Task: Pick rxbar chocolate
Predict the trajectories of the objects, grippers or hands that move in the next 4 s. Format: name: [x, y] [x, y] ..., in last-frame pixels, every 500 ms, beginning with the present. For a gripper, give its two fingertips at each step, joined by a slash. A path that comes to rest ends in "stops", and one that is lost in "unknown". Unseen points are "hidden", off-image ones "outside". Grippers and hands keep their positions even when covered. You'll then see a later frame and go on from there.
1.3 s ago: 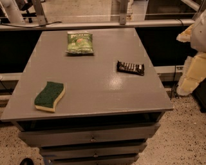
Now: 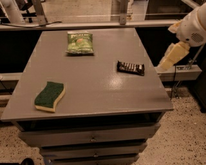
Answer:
black chocolate rxbar: [130, 68] [130, 68] [130, 68] [130, 68] [130, 68] [131, 68] [131, 65] [134, 60] [141, 46]
robot gripper: [159, 70]/[169, 29] [148, 72]/[160, 39] [137, 74]/[150, 49] [133, 75]/[144, 53] [128, 76]/[138, 57] [128, 72]/[136, 58] [129, 68]/[133, 60] [133, 62]/[136, 55] [141, 41]/[141, 38]

